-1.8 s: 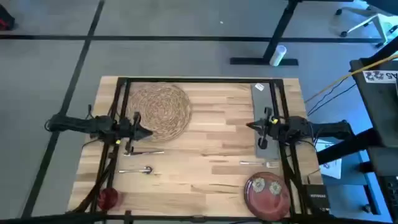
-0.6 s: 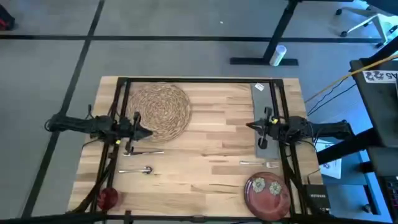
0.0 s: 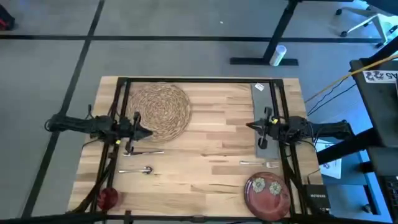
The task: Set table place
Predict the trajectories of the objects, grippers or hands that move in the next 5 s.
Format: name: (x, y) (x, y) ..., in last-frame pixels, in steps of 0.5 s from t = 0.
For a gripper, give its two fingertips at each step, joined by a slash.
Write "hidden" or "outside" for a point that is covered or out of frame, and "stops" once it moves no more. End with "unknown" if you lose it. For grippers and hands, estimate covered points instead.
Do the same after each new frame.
left gripper: (153, 133)/(153, 134) (153, 133)/(153, 134) (152, 130)/(152, 131) (153, 118)/(153, 119) (167, 111)/(167, 112) (182, 104)/(182, 105) (198, 102)/(198, 103) (216, 102)/(216, 103) (222, 107)/(221, 108) (227, 111)/(226, 112) (233, 116)/(231, 117)
right gripper: (246, 124)/(246, 125) (246, 124)/(246, 125) (246, 124)/(246, 125) (246, 124)/(246, 125) (246, 124)/(246, 125) (246, 124)/(246, 125) (246, 124)/(246, 125) (246, 124)/(246, 125) (250, 121)/(250, 123) (254, 118)/(254, 120) (257, 115)/(257, 118)

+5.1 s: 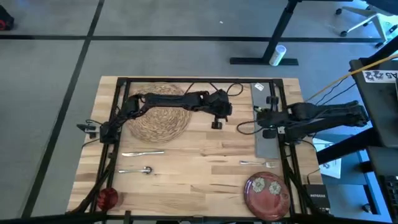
gray cloth napkin: (265, 120) (265, 120) (265, 120) (263, 120) (252, 122) (242, 128) stops
left gripper: (228, 121)/(226, 122) (216, 117)/(215, 118) (201, 109)/(200, 110) (189, 111)/(188, 112) (189, 113)/(187, 114) (193, 112)/(192, 113) (209, 108)/(208, 110) (225, 104)/(224, 107) (234, 102)/(233, 105) (234, 102)/(231, 106) (235, 107)/(232, 109)
right gripper: (258, 117)/(258, 120) (261, 120)/(261, 126) (263, 123)/(263, 129) (260, 126)/(260, 131) (249, 128)/(249, 132) (239, 131)/(239, 135) (240, 138)/(240, 143) (240, 146)/(241, 151) (241, 150)/(242, 156) stops

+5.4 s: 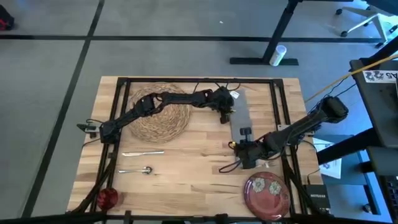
gray cloth napkin: (241, 128) (238, 129) (233, 129) (228, 130) (225, 132) (222, 134) stops
left gripper: (235, 110)/(233, 111) (232, 113)/(230, 114) (230, 112)/(228, 113) (228, 111)/(226, 112) (226, 111)/(223, 111) (224, 111)/(220, 110) (210, 100)/(207, 101) (201, 99)/(200, 101) (199, 112)/(199, 114) (184, 123)/(184, 125) (175, 129)/(175, 131)
right gripper: (243, 152)/(244, 156) (243, 154)/(244, 157) (235, 158)/(236, 160) (227, 160)/(228, 162) (223, 161)/(224, 164) (220, 162)/(221, 165) (218, 162)/(219, 165) (216, 164)/(218, 167) (219, 165)/(220, 168) (226, 162)/(226, 164) (229, 161)/(230, 162)

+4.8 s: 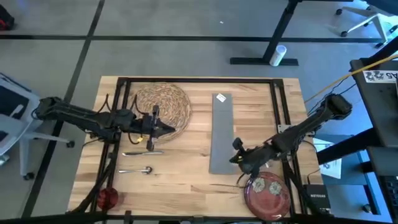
right gripper: (229, 160)/(230, 162) (229, 161)/(230, 162) (229, 160)/(231, 162) (229, 164)/(233, 170) (227, 169)/(234, 175) (225, 172)/(232, 177) (224, 172)/(231, 178) (222, 172)/(230, 177) stops

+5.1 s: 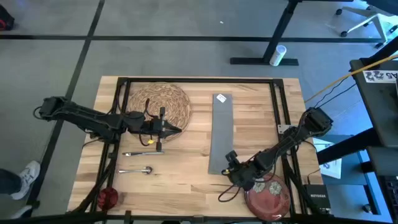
gray cloth napkin: (221, 134) (221, 134) (221, 134) (221, 133) (221, 132) (221, 133) (221, 128) (221, 123) (222, 120) stops
right gripper: (222, 171)/(228, 175) (222, 172)/(225, 174) (221, 172)/(223, 174) (220, 171)/(222, 173) (219, 170)/(220, 172) (218, 168)/(220, 170) (217, 141)/(218, 143) (215, 118)/(216, 120) (213, 111)/(214, 113) (216, 102)/(216, 104) (218, 102)/(218, 103)

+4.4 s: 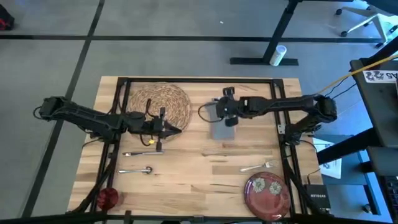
right gripper: (215, 103)/(215, 105) (218, 102)/(218, 104) (220, 101)/(220, 103) (222, 100)/(222, 102) (223, 97)/(223, 101) stops

